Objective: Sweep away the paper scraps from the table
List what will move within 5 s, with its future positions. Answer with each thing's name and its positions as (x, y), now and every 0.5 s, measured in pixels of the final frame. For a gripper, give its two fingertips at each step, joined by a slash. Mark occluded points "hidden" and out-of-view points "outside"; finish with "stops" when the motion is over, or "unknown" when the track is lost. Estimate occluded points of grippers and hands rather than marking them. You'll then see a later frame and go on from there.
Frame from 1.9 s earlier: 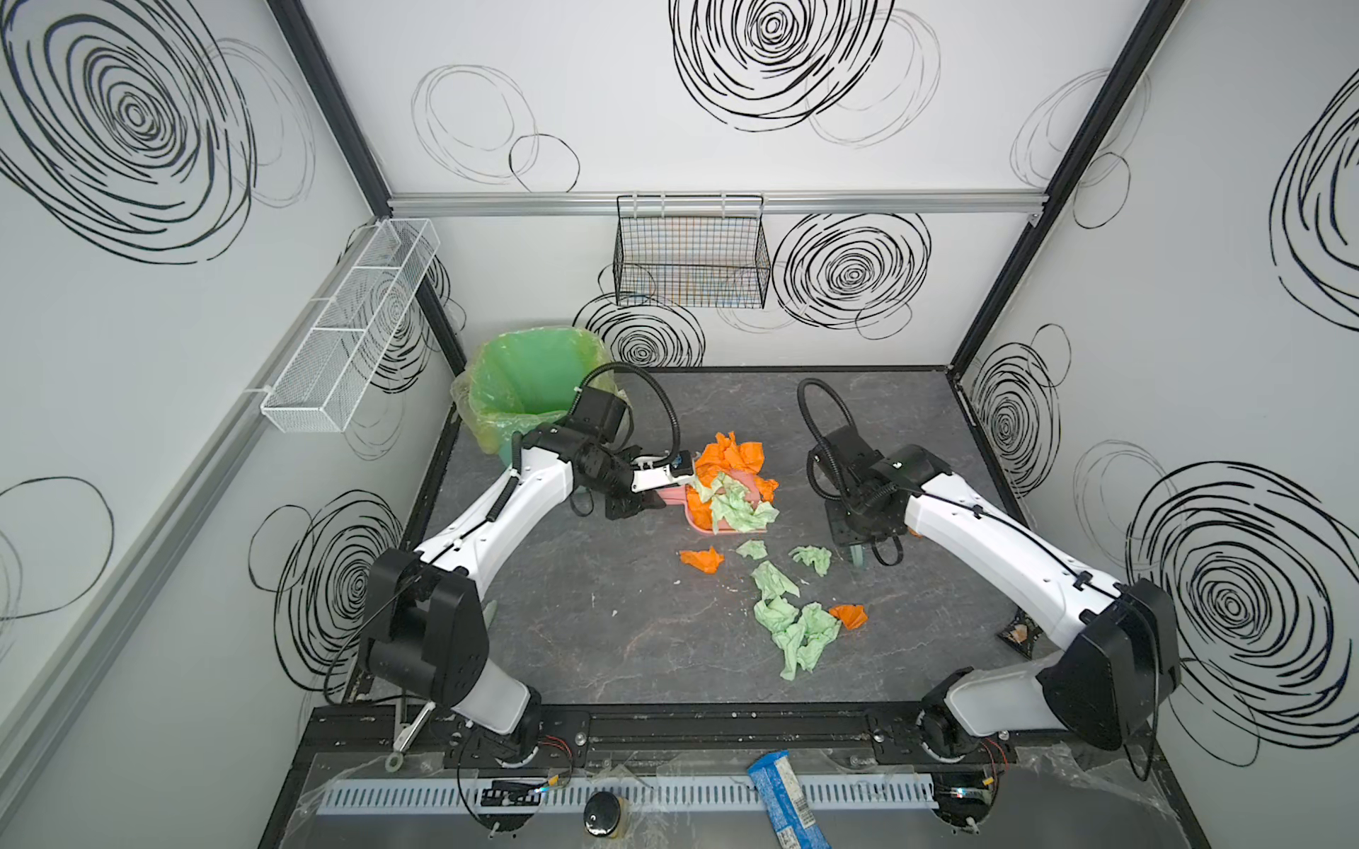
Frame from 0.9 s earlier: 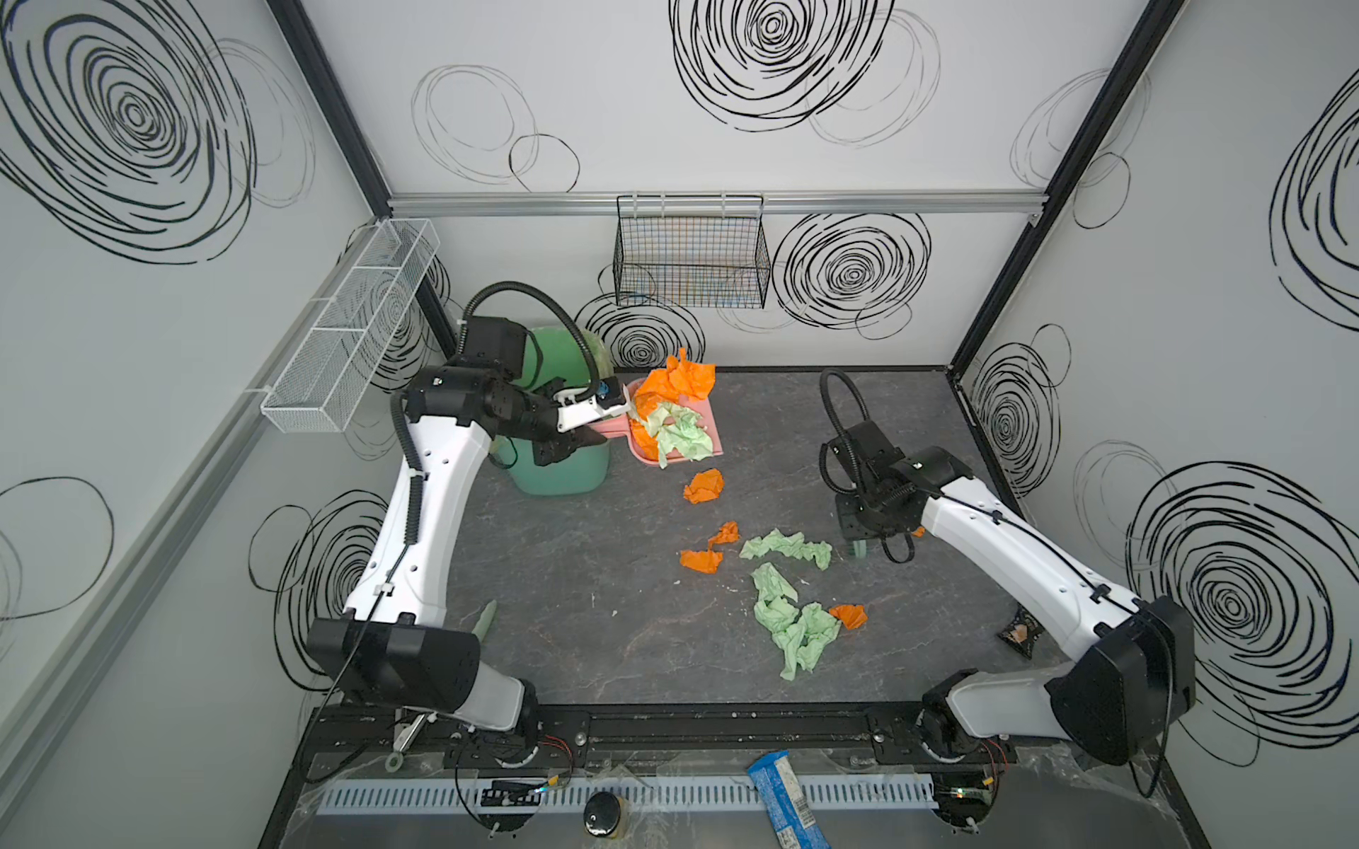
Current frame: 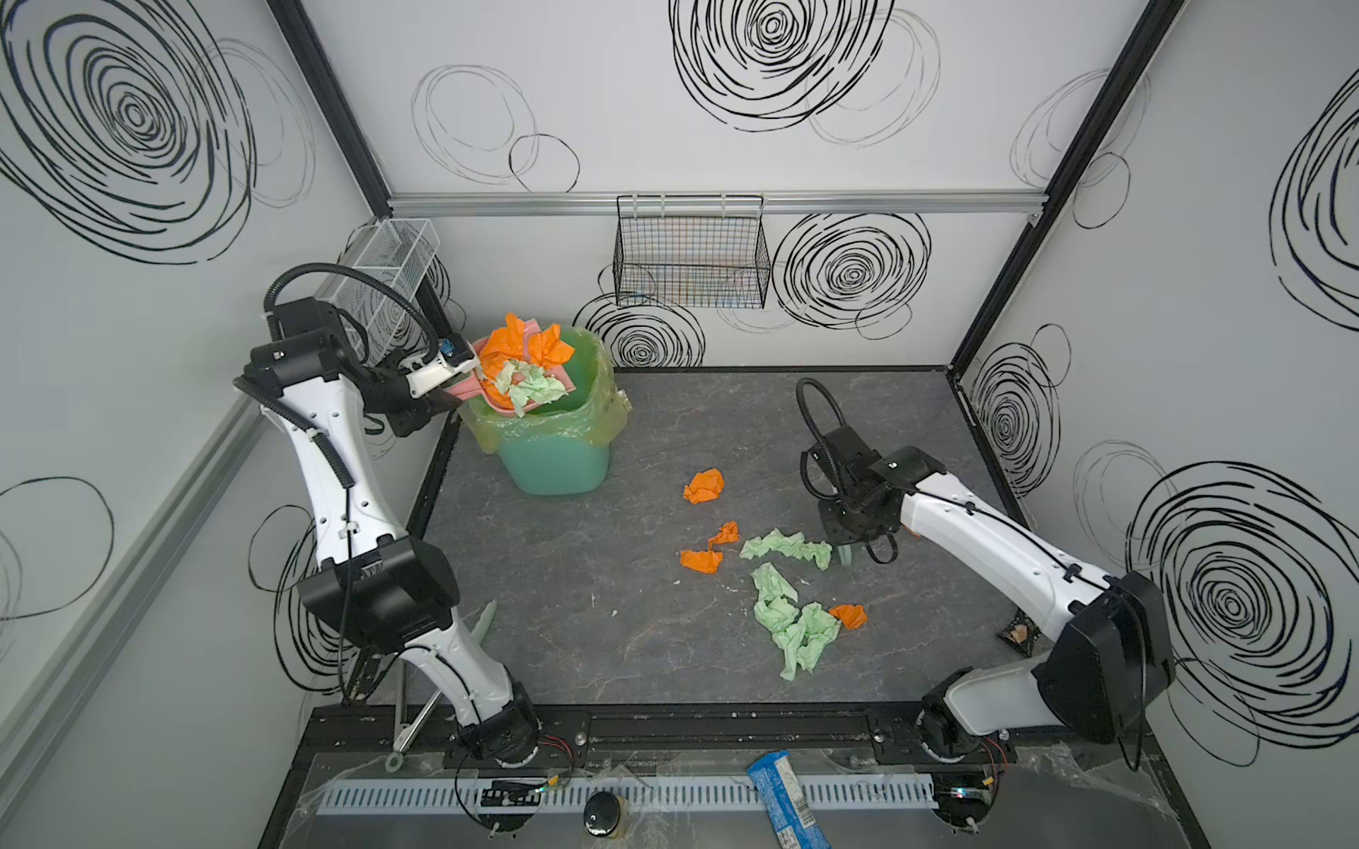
pink dustpan: (512, 376) (505, 362) (505, 350) (503, 335) (571, 426) (607, 491) (616, 497) stops
green hand brush: (845, 543) (840, 545) (835, 545) (784, 484) (719, 465) (744, 482) (788, 471) (811, 603) (822, 636) (814, 604) (814, 572)
orange paper scrap: (703, 486) (703, 486) (703, 486) (702, 487) (700, 494) (719, 509) (779, 516) (779, 512) (779, 512) (780, 505) (781, 488)
orange paper scrap clump: (522, 346) (533, 356) (573, 395) hidden hidden hidden hidden hidden hidden hidden hidden
green paper scrap: (775, 594) (775, 594) (775, 594) (775, 594) (775, 594) (775, 594) (775, 594) (775, 594) (773, 590) (768, 566) (765, 534)
green paper scrap: (807, 639) (807, 639) (807, 639) (807, 639) (807, 639) (807, 639) (807, 639) (807, 639) (807, 639) hidden (819, 608)
green paper scrap: (811, 554) (810, 554) (807, 554) (773, 533) (767, 524) (774, 524) (813, 524) stops
robot's left gripper: (452, 389)/(460, 404) (452, 363)/(456, 379) (447, 339)/(448, 356) (429, 315)/(432, 335) (509, 441)/(513, 460) (539, 492)/(542, 510) (550, 502)/(553, 519) stops
robot's right gripper: (843, 530)/(847, 529) (837, 533)/(841, 533) (833, 535)/(837, 534) (792, 476)/(796, 476) (719, 470)/(721, 471) (774, 488)/(777, 489) (812, 478)/(815, 478) (842, 610)/(845, 609) (849, 648)/(852, 648) (835, 610)/(838, 610) (828, 555)/(832, 555)

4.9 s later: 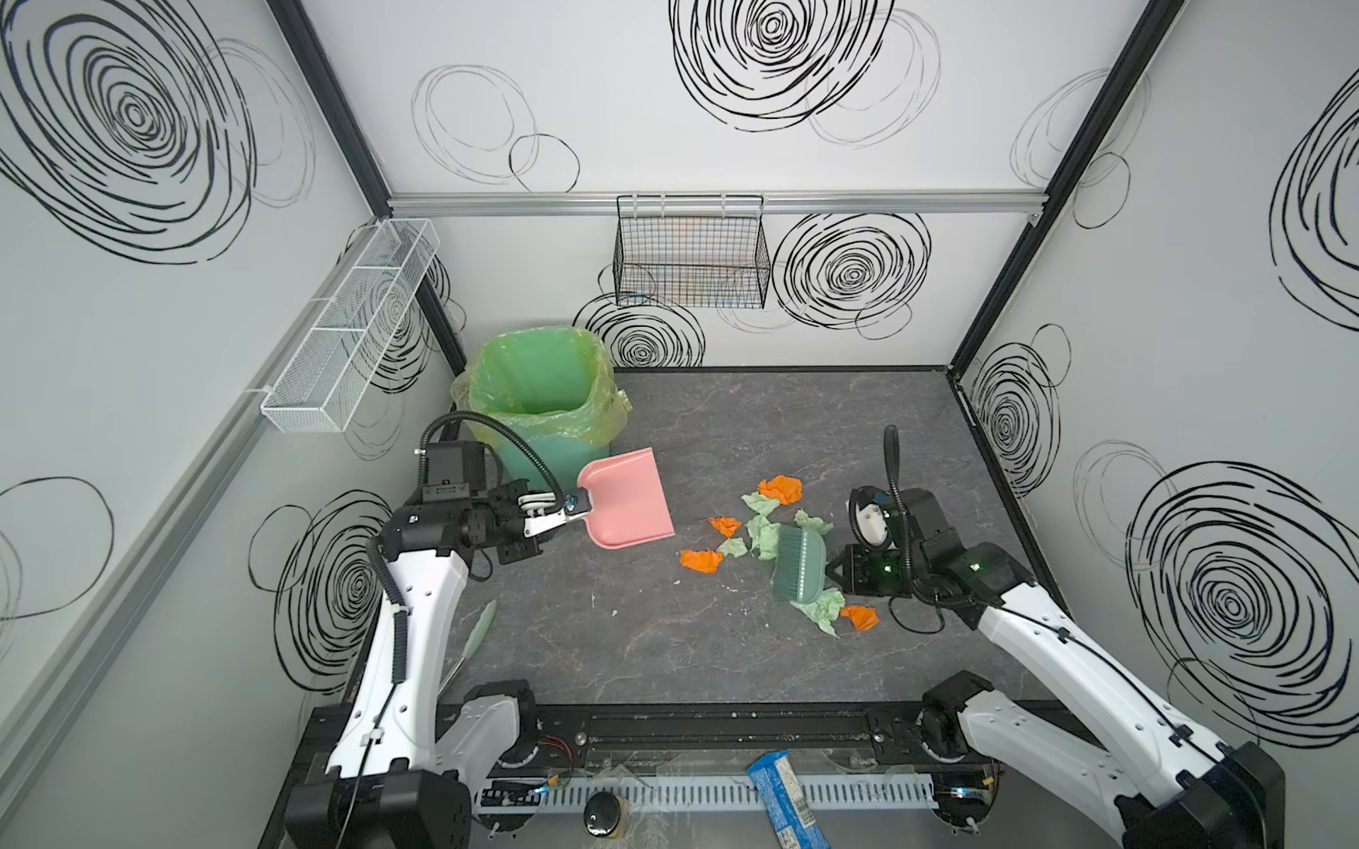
green hand brush: (809, 565) (828, 591) (848, 617) (869, 612) (867, 631) (870, 633) (871, 634) (849, 619) (820, 596) (859, 538) (964, 502)
orange paper scrap: (858, 618) hidden hidden hidden hidden (849, 613) (851, 607) (834, 595) hidden hidden (813, 573)
green paper scrap: (820, 609) (817, 606) (814, 603) (815, 605) (815, 605) (817, 605) (814, 605) (795, 587) (766, 574) stops
robot's right gripper: (828, 572)/(831, 572) (842, 548)/(846, 548) (871, 623)/(875, 624) (893, 623)/(897, 624) (897, 648)/(900, 651) (894, 646)/(898, 649) (892, 648)/(896, 651) (872, 631)/(875, 634) (838, 608)/(841, 611) (870, 542)/(873, 545) (974, 477)/(979, 478)

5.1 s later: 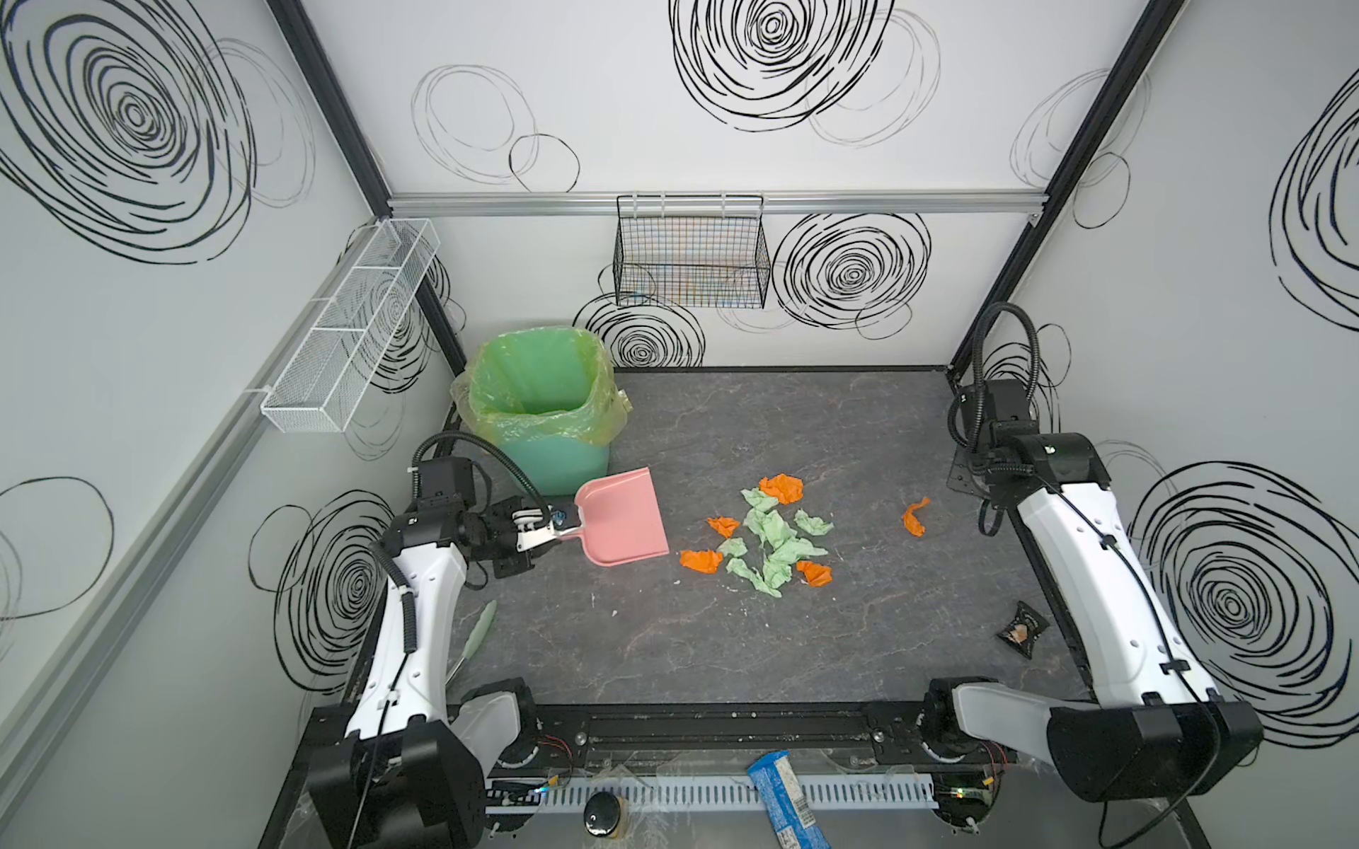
pink dustpan: (616, 520) (614, 523) (610, 530) (611, 546) (624, 571) (638, 566) (651, 559) (672, 554) (679, 551) (670, 548) (655, 546)
green hand brush: (985, 495) (951, 505) (889, 514) (839, 511) (851, 498) (834, 507) (811, 519) (748, 532) (727, 539) (752, 507) (797, 460)
orange paper scrap: (701, 560) (701, 560) (701, 560) (701, 560) (701, 560) (702, 560) (703, 560) (708, 563) (694, 570) (680, 569) (668, 565)
orange paper scrap: (781, 488) (781, 488) (781, 488) (781, 488) (781, 488) hidden hidden hidden hidden hidden (750, 473)
small orange paper scrap: (724, 524) (724, 524) (724, 524) (720, 524) (708, 524) (708, 524) (709, 524) (688, 503) (665, 488) stops
orange paper scrap: (915, 518) (912, 519) (876, 522) (816, 523) (800, 520) (799, 524) (801, 528) (744, 545) (705, 548) (690, 532) (686, 527)
green paper scrap: (771, 531) (771, 531) (769, 530) (763, 527) (752, 524) (753, 524) (754, 524) (704, 538) (680, 542) (663, 540) (649, 535)
green paper scrap: (760, 573) (760, 573) (760, 573) (760, 574) (760, 577) (760, 577) (760, 577) (743, 604) stops
green paper scrap: (813, 524) (813, 524) (808, 524) (796, 525) (782, 528) (781, 531) (781, 535) hidden hidden (696, 490) (696, 494)
green paper scrap: (796, 552) (796, 552) (796, 552) (794, 551) (788, 548) (787, 548) (786, 548) (745, 568) (730, 574) (734, 568) (745, 561)
robot's left gripper: (553, 525)/(557, 542) (552, 528)/(555, 544) (549, 532)/(552, 548) (549, 552)/(551, 569) (569, 566)/(569, 582) (579, 541)/(579, 556) (600, 547)/(599, 561) (623, 541)/(623, 556) (630, 538)/(630, 553) (625, 541)/(626, 555) (600, 548)/(603, 562)
robot's right gripper: (989, 479)/(995, 480) (952, 504)/(957, 504) (885, 498)/(889, 497) (817, 505)/(821, 504) (842, 489)/(846, 487) (842, 495)/(846, 494) (808, 513)/(812, 511) (743, 524)/(747, 522) (721, 528)/(725, 526) (754, 491)/(758, 490) (793, 445)/(797, 444)

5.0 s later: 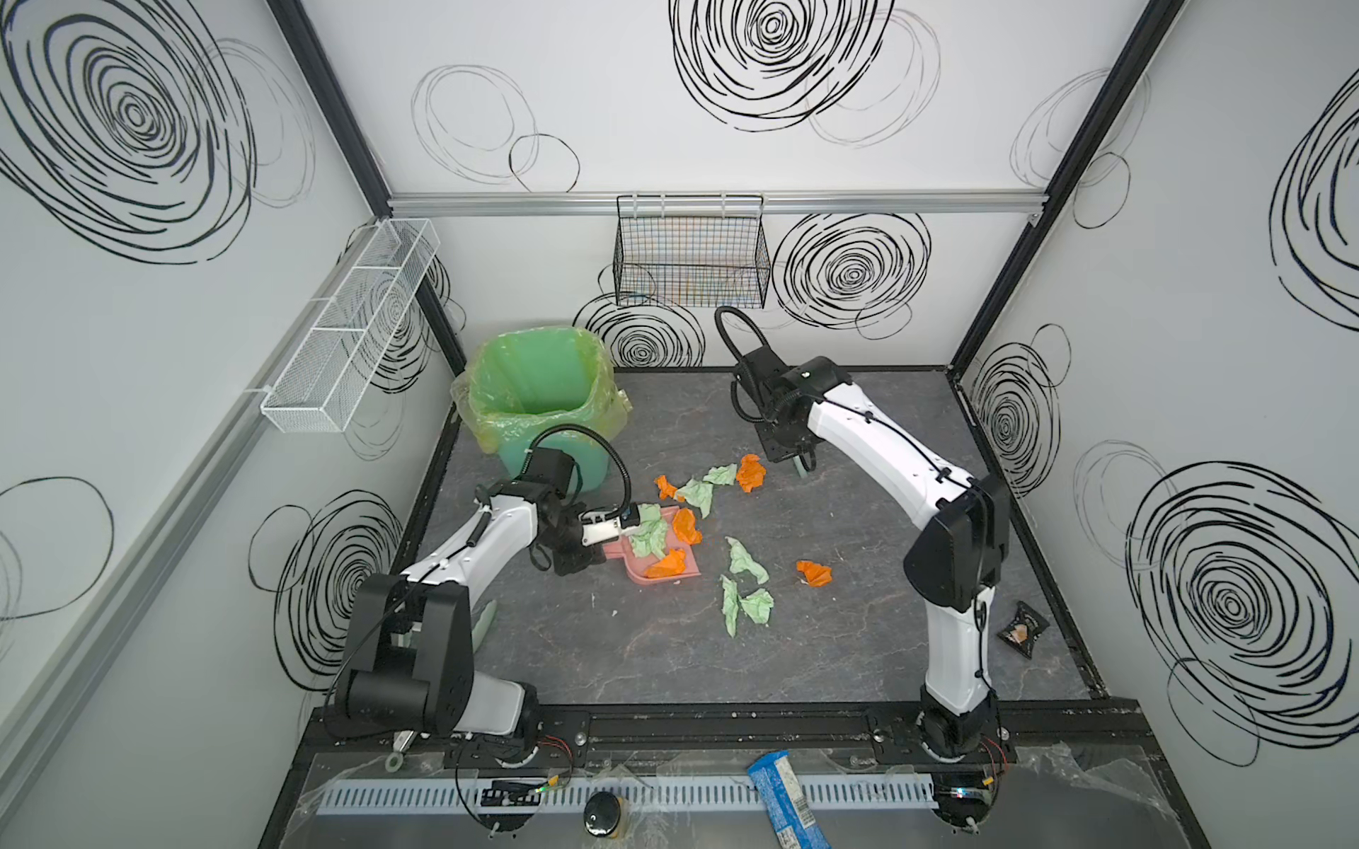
pink dustpan: (654, 545) (635, 535) (640, 518) (661, 523) (673, 531) (675, 526) (670, 499) (643, 468) (606, 433) (569, 399) (531, 365)
green hand brush: (801, 456) (792, 456) (770, 469) (734, 492) (722, 517) (757, 524) (806, 515) (817, 530) (815, 536) stops
orange paper scrap: (667, 565) (648, 552) (655, 536) (680, 542) (697, 549) (703, 543) (699, 517) (677, 489) (644, 454) (603, 420) (563, 386)
orange paper scrap: (750, 473) (750, 473) (745, 479) (716, 503) (693, 526) (696, 519) (696, 486) (677, 451) (642, 416) (603, 386) (565, 357)
small orange paper scrap: (665, 488) (665, 488) (668, 489) (675, 498) (668, 510) (663, 507) (649, 478) (619, 446) (585, 414) (556, 383) (527, 352)
orange paper scrap: (686, 526) (663, 518) (670, 514) (683, 519) (680, 521) (680, 516) (671, 489) (649, 461) (615, 429) (578, 397) (541, 365)
green paper scrap: (648, 535) (629, 522) (638, 506) (657, 519) (665, 538) (668, 536) (662, 512) (634, 484) (598, 449) (561, 415) (524, 380)
green paper scrap: (696, 495) (696, 495) (697, 497) (699, 503) hidden (680, 497) (673, 467) (648, 437) (611, 403) (575, 371) (539, 340)
robot's left gripper: (598, 547)/(601, 561) (580, 538)/(584, 552) (584, 513)/(586, 526) (613, 519)/(614, 532) (621, 529)/(622, 542) (622, 528)/(625, 541) (610, 500)/(613, 515) (572, 470)/(575, 487) (540, 438)/(543, 455) (496, 384)/(501, 400) (466, 367)/(471, 382)
robot's right gripper: (794, 444)/(797, 443) (786, 445)/(790, 443) (762, 459)/(765, 457) (724, 482)/(727, 479) (702, 505)/(706, 503) (746, 512)/(750, 510) (808, 502)/(813, 500) (818, 515)/(822, 514) (814, 521)/(818, 520) (810, 527)/(814, 526) (811, 532)/(815, 531)

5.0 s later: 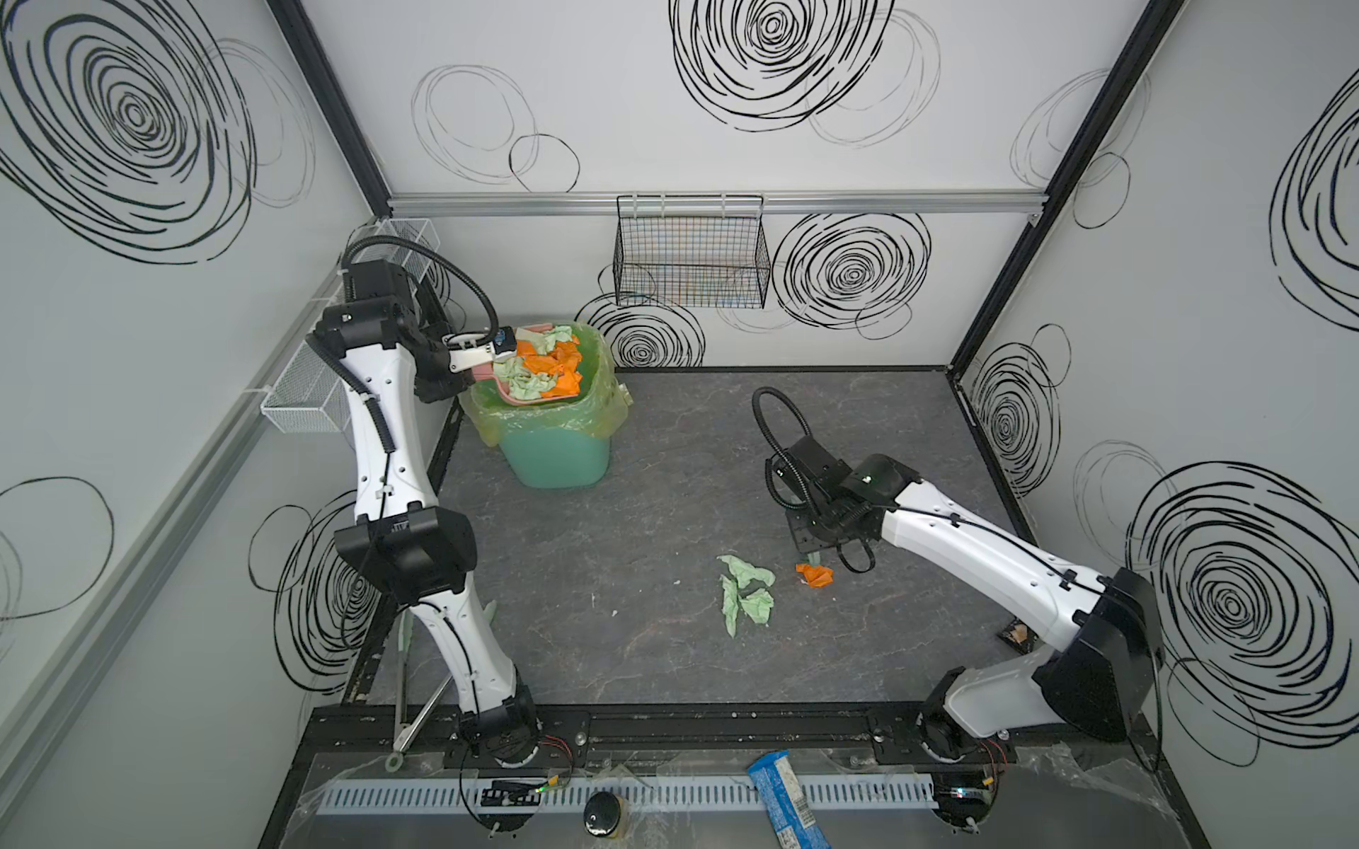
pink dustpan: (531, 365) (501, 371) (490, 327) (563, 425) (631, 553) (639, 573) (647, 573) (659, 586) (675, 594) (687, 596) (694, 593)
green hand brush: (811, 545) (811, 545) (813, 543) (832, 515) (858, 513) (868, 537) (868, 559) (852, 576) (812, 585) (757, 585) (756, 551)
orange paper scrap: (813, 573) (813, 573) (813, 573) (813, 573) (813, 573) (813, 573) (813, 573) (812, 573) (783, 576) (729, 585) (704, 593)
green paper scrap: (745, 605) (745, 605) (745, 605) (745, 605) (745, 605) (745, 605) (745, 605) (745, 605) (741, 605) (719, 612) (708, 616)
green paper scrap: (747, 571) (747, 571) (747, 571) (747, 571) (747, 571) (747, 571) (747, 571) (747, 571) (737, 570) (709, 571) (689, 573)
robot's left gripper: (466, 367)/(471, 382) (450, 364)/(451, 381) (432, 318)/(433, 336) (503, 422)/(506, 442) (575, 550)/(575, 568) (583, 566)/(584, 582) (590, 567)/(591, 583) (598, 577)/(599, 593) (621, 589)/(621, 605) (633, 591)/(633, 607) (638, 589)/(639, 605)
robot's right gripper: (811, 532)/(815, 531) (810, 531)/(814, 530) (812, 528)/(816, 527) (835, 493)/(839, 492) (875, 508)/(880, 508) (880, 531)/(885, 530) (874, 549)/(878, 548) (854, 573)/(858, 572) (811, 577)/(815, 576) (742, 576)/(746, 575) (739, 557)/(743, 556)

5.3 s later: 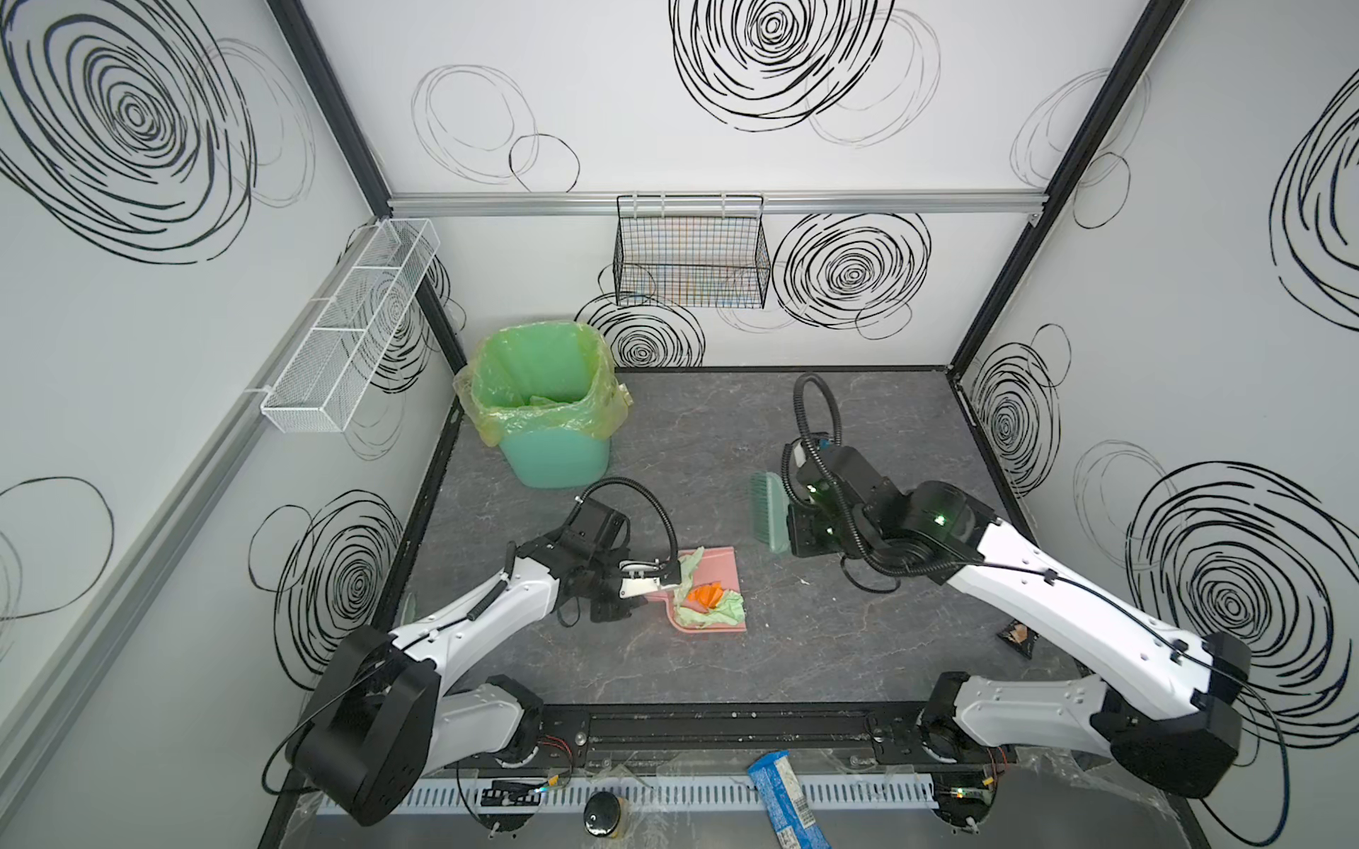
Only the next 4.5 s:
pink dustpan: (699, 590) (699, 524) (635, 436) (558, 381) (503, 345) (499, 328) (543, 349) (657, 449) (715, 535) (722, 539)
green hand brush: (779, 514) (833, 528) (829, 537) (823, 537) (817, 540) (816, 542) (820, 515) (837, 454) (841, 473) (841, 497)
orange paper scrap: (705, 596) (703, 535) (636, 451) (565, 396) (512, 363) hidden hidden hidden hidden hidden
green paper scrap: (713, 613) (716, 550) (651, 463) (583, 405) (527, 376) hidden hidden hidden hidden hidden
green paper scrap: (686, 573) (680, 509) (615, 423) (543, 370) (490, 346) hidden hidden hidden hidden hidden
robot's left gripper: (642, 585)/(643, 601) (638, 528)/(640, 544) (568, 444)/(571, 461) (493, 386)/(497, 403) (442, 348)/(444, 364) (453, 318)/(449, 335) (444, 291)/(444, 310) (602, 459)/(603, 476) (660, 536)/(661, 551) (674, 533)/(675, 546)
robot's right gripper: (791, 521)/(795, 520) (847, 535)/(852, 535) (841, 544)/(845, 544) (834, 544)/(839, 544) (827, 546)/(831, 546) (824, 550)/(828, 550) (828, 538)/(832, 538) (859, 451)/(862, 452) (856, 489)/(858, 492) (859, 508)/(863, 515)

